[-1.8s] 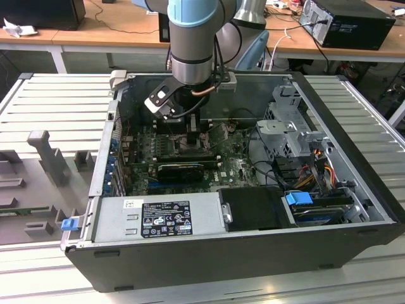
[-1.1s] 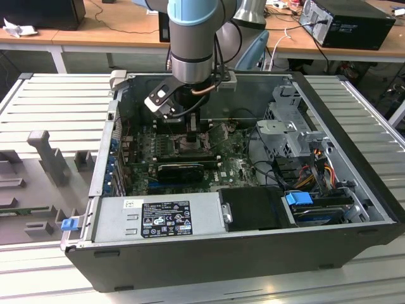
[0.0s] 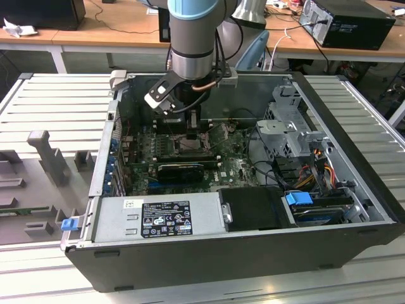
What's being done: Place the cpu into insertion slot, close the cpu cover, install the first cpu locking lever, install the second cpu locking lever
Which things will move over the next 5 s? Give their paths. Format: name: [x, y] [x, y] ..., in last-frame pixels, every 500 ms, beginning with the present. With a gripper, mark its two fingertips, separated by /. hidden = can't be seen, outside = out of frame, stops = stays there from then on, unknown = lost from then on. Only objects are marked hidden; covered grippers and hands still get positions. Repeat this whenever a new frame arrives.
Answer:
gripper: [192, 141]/[192, 140] [197, 141]/[197, 140] [197, 140]/[197, 140] [198, 136]/[198, 136] [198, 136]/[198, 136] [198, 136]/[198, 135] [198, 134]/[198, 134] [198, 129]/[198, 129] [198, 127]/[198, 127] stops

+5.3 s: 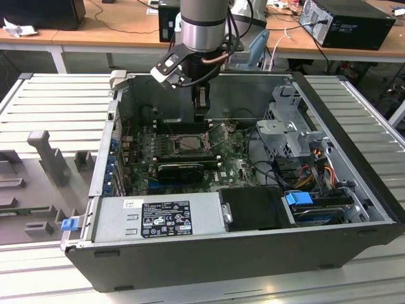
gripper: [199, 123]/[199, 123] [201, 122]/[201, 122] [211, 122]/[211, 122] [216, 122]/[216, 122] [218, 122]/[218, 122] [219, 124]/[219, 124] [223, 126]/[223, 126] [230, 129]/[230, 128] [235, 131]/[235, 131] [234, 135]/[234, 135] [231, 135]/[231, 135]

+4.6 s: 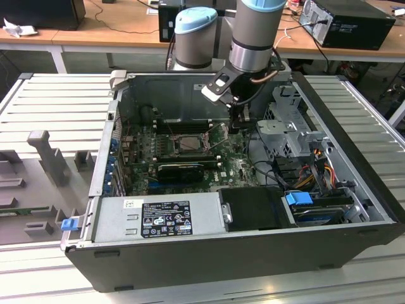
metal CPU socket cover: [216, 136] [216, 135] [215, 135] [215, 135] [214, 134] [214, 134] [212, 134] [209, 133] [208, 133] stops
gripper: [233, 135]/[233, 135] [231, 135]/[231, 135] [230, 135]/[230, 135] [229, 135]/[229, 135] [228, 136]/[228, 135] [227, 136]/[227, 136] [226, 136]/[226, 136] [223, 136]/[223, 136] [220, 136]/[220, 136] [220, 136]/[220, 136] [216, 136]/[216, 136]

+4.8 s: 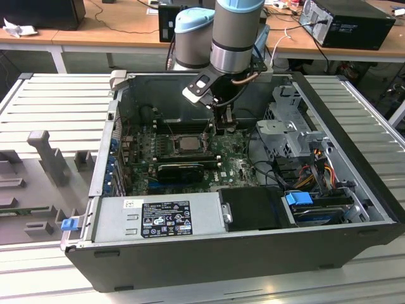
metal CPU socket cover: [206, 133] [202, 136] [198, 139] [194, 141] [191, 144] stops
gripper: [218, 136]/[218, 136] [212, 136]/[212, 136] [206, 138]/[206, 137] [204, 141]/[204, 141] [195, 142]/[195, 142] [187, 143]/[187, 143] [184, 144]/[184, 144] [183, 146]/[183, 146] [183, 145]/[183, 144] [186, 143]/[186, 143] [190, 143]/[190, 143]

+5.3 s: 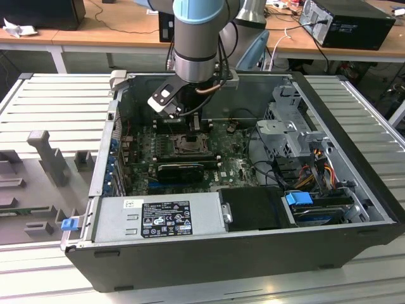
gripper: [191, 143]/[191, 143] [192, 143]/[192, 142] [192, 140]/[192, 140] [192, 138]/[192, 138] [192, 136]/[192, 136] [192, 134]/[192, 133] [192, 131]/[192, 131] [192, 130]/[192, 130] [192, 130]/[192, 130] [193, 127]/[193, 127] [193, 122]/[193, 122]

